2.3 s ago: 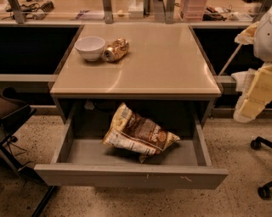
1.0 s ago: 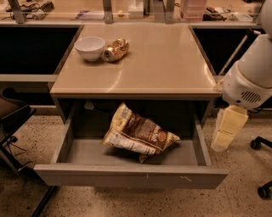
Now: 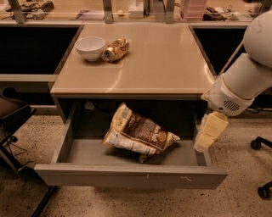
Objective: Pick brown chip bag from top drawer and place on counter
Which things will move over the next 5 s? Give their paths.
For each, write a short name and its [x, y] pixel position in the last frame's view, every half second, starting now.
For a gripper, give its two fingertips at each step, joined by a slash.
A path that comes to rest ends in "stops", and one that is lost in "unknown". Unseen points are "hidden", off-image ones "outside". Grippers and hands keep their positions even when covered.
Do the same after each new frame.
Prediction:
robot gripper: [200, 149]/[199, 138] [169, 132]/[169, 124] [159, 126]/[159, 120] [156, 132]/[157, 124] [149, 141]/[153, 131] [156, 148]/[161, 136] [158, 150]/[163, 138] [146, 155]/[152, 140] [138, 154]/[145, 138] [132, 155]/[141, 138] [127, 156]/[137, 137]

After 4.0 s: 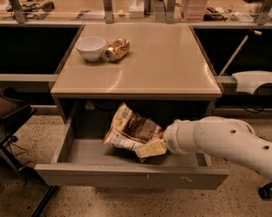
brown chip bag: [139, 133] [138, 132] [138, 131] [135, 131] [127, 131] [125, 134] [152, 125] [187, 106] [180, 78] [144, 52] [115, 43]
robot gripper: [138, 154]/[145, 138] [132, 155]/[141, 138] [127, 156]/[137, 137] [121, 158]/[132, 137] [115, 160]/[126, 138] [122, 152]/[127, 142] [152, 139]/[156, 133] [188, 121]/[193, 114] [183, 94]/[188, 87] [149, 68]/[153, 61] [121, 58]/[126, 51]

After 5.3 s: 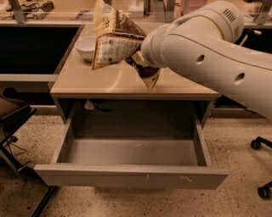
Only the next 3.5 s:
brown chip bag: [127, 41] [148, 33] [161, 35] [169, 43] [177, 50] [177, 50] [179, 50] [180, 49]
robot gripper: [132, 57]/[136, 49] [151, 45]/[155, 38] [162, 46]/[167, 39] [170, 53]/[174, 46] [178, 61]/[181, 53] [178, 61]/[181, 53] [173, 67]/[182, 50] [169, 73]/[182, 46]

